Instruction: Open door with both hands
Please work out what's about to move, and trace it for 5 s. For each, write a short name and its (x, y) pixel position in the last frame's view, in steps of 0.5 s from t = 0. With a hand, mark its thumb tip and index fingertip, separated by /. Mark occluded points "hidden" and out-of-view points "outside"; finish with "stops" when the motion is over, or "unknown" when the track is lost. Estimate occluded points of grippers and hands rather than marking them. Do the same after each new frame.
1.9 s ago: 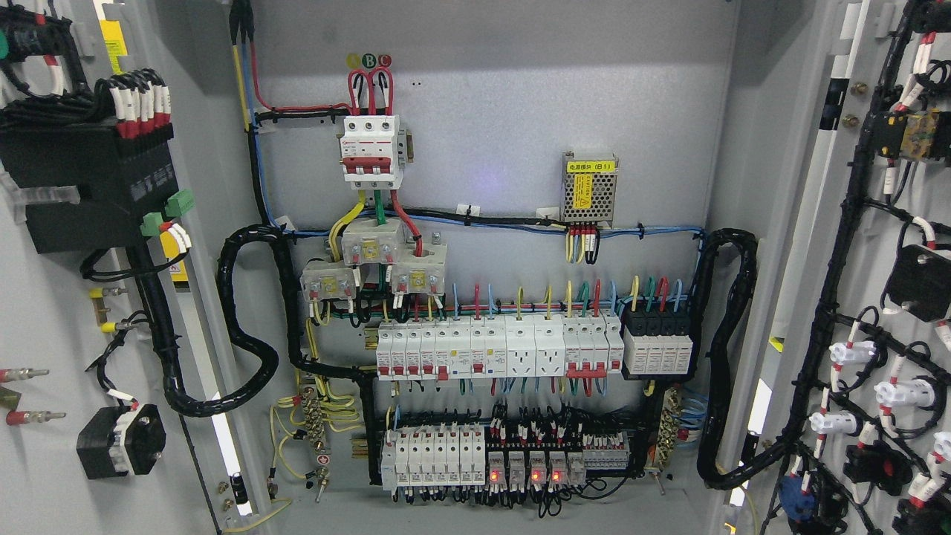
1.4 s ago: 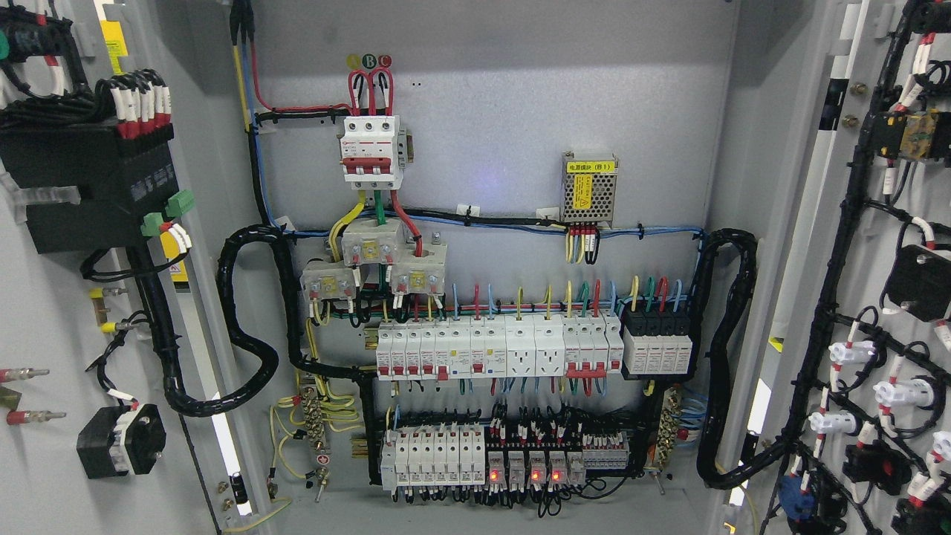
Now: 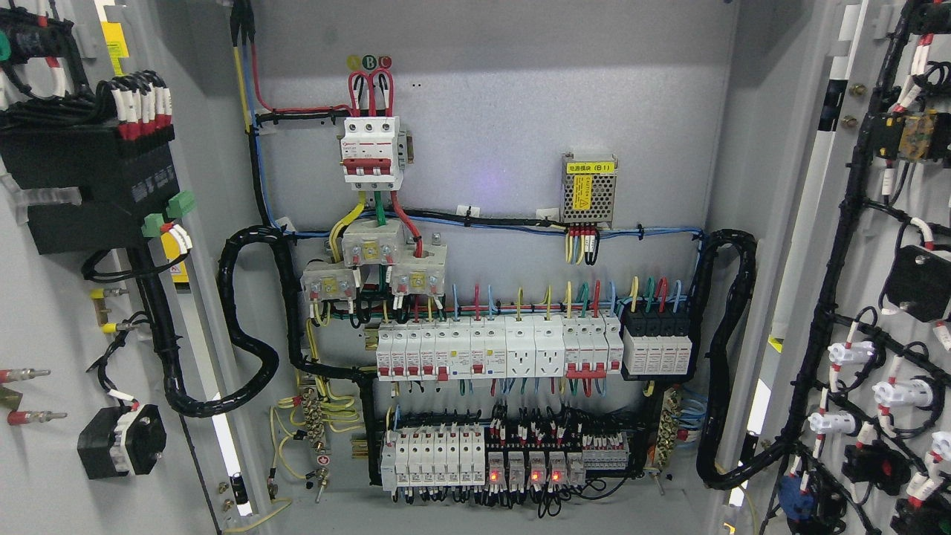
grey cabinet door with black meter: (86, 297) (86, 297) (86, 297) (86, 297) (85, 298) (85, 299) (80, 303) (77, 308) stops
right hand: outside outside outside (811, 533)/(796, 522) (824, 532)/(810, 507) (836, 531)/(825, 492) (867, 531)/(857, 486) (885, 525)/(885, 490) (921, 531)/(928, 500) outside outside

